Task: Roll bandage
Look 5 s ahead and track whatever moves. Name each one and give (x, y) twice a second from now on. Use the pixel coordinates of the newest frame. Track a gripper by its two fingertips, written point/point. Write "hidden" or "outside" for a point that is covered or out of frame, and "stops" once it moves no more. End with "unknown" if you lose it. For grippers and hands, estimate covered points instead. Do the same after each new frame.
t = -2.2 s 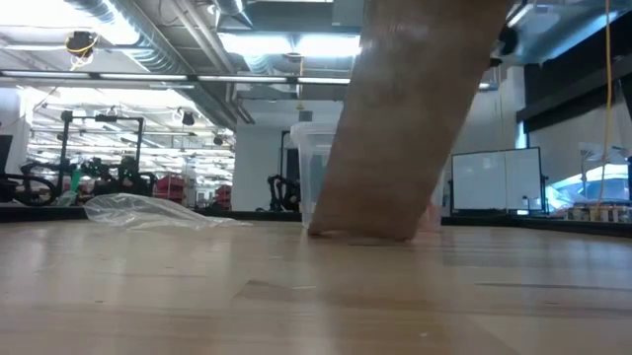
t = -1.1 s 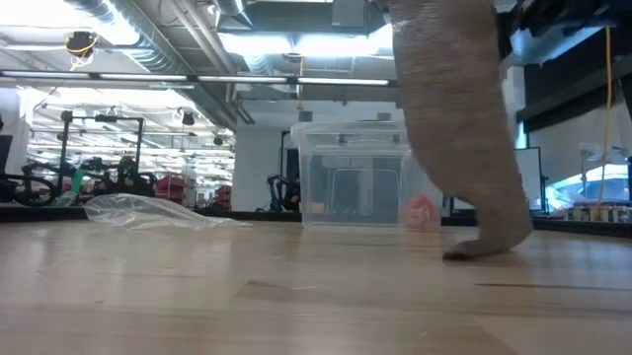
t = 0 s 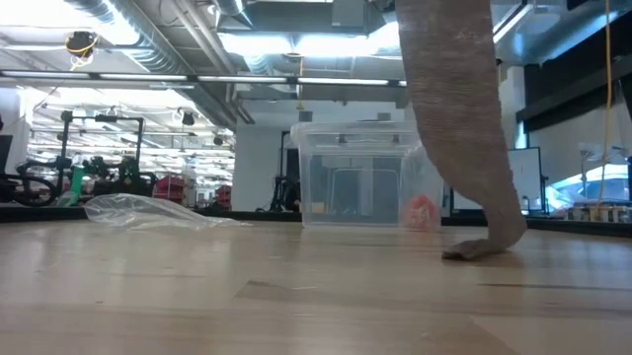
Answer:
brown elastic bandage: (460, 104) (441, 97) (425, 103) (443, 107) (459, 110) (462, 112) (465, 115) (490, 100) (553, 54) hidden (484, 2)

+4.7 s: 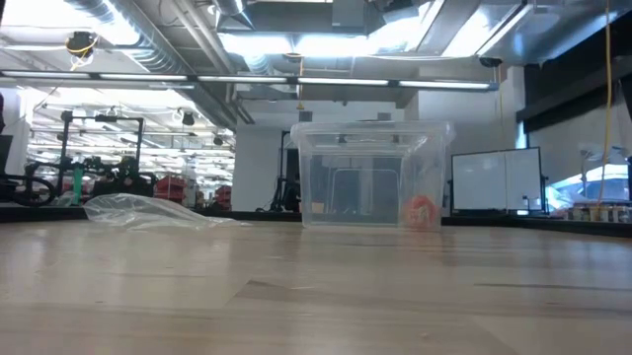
brown elastic bandage: hidden (484, 2) hidden hidden (474, 5) (487, 34) (484, 89) (490, 102) (500, 104) (517, 79) (531, 43)
robot's left gripper: outside outside outside outside outside outside (462, 68)/(463, 67) (463, 80)/(464, 79) (466, 76)/(466, 76) (467, 73)/(468, 73) outside
robot's right gripper: outside outside outside outside (367, 12)/(366, 19) (368, 20)/(367, 37) (382, 81)/(374, 103) (384, 78)/(372, 94) (409, 46)/(387, 77) (404, 10)/(389, 41) (369, 65)/(374, 86)

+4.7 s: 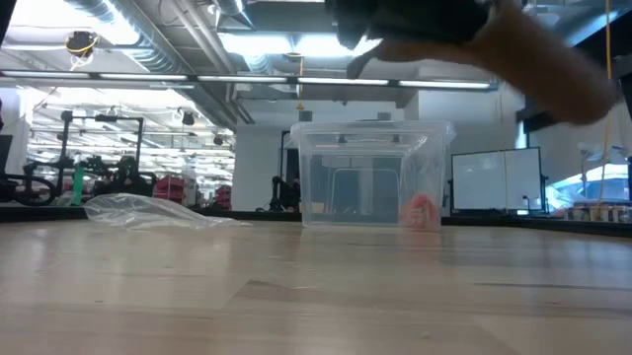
brown elastic bandage: (525, 62) (535, 30) (536, 8) (503, 38) (502, 88) (433, 110) (408, 102) (400, 87) (398, 76) stops
robot's left gripper: (491, 32)/(492, 32) outside outside outside (474, 11)/(475, 11) outside outside outside outside outside outside
robot's right gripper: (379, 29)/(378, 59) (378, 60)/(377, 83) outside/(367, 18) outside/(409, 45) (484, 22)/(450, 62) outside/(488, 10) (489, 9)/(458, 41) outside/(424, 35) outside/(418, 29) outside/(393, 11) outside/(390, 0)

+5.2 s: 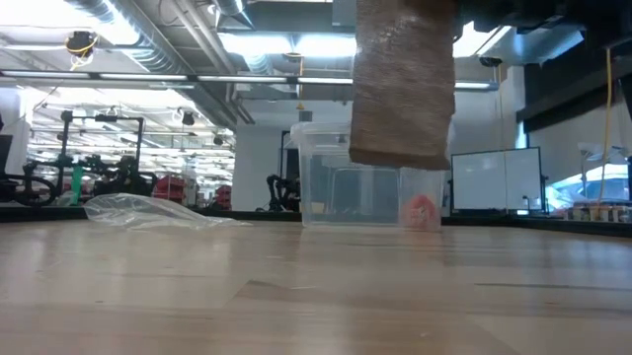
brown elastic bandage: (404, 74) (426, 70) (445, 64) (446, 48) (463, 43) (473, 49) (479, 56) (483, 49) (482, 32) hidden hidden

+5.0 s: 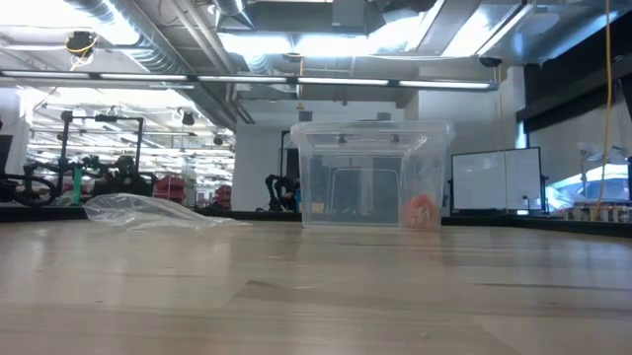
brown elastic bandage: hidden hidden hidden (431, 87) (432, 92) (433, 97) (435, 99) (437, 110) (439, 182) (445, 177) (439, 192)
robot's left gripper: outside outside outside (408, 65)/(408, 65) (412, 65)/(412, 65) (409, 72)/(409, 72) (408, 72)/(408, 72) (408, 83)/(408, 83) (409, 162)/(409, 162) (415, 156)/(415, 156) (418, 141)/(418, 141)
robot's right gripper: outside outside (328, 16)/(330, 22) (339, 59)/(334, 68) (343, 78)/(339, 95) (348, 71)/(341, 95) (350, 45)/(346, 71) (351, 64)/(352, 89) (382, 86)/(375, 113) (382, 82)/(375, 106) (487, 65)/(455, 95)

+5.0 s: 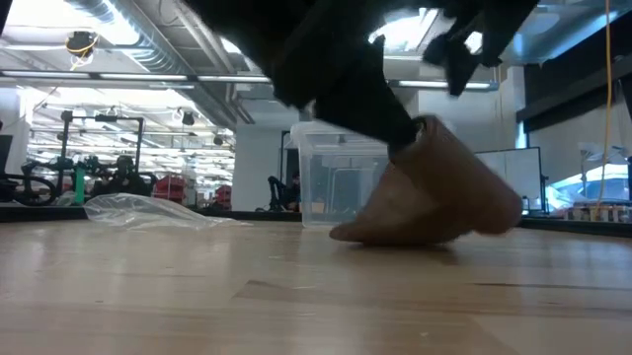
brown elastic bandage: (439, 192) (421, 89) (407, 44) (416, 34) (437, 20) (432, 16) hidden hidden (484, 4) hidden hidden
robot's left gripper: (418, 141)/(418, 141) outside outside outside outside outside outside outside outside outside outside
robot's right gripper: (487, 65)/(455, 95) outside/(464, 16) (471, 24)/(446, 53) (452, 27)/(432, 51) (440, 12)/(425, 28) (456, 7)/(455, 8) outside outside outside outside outside

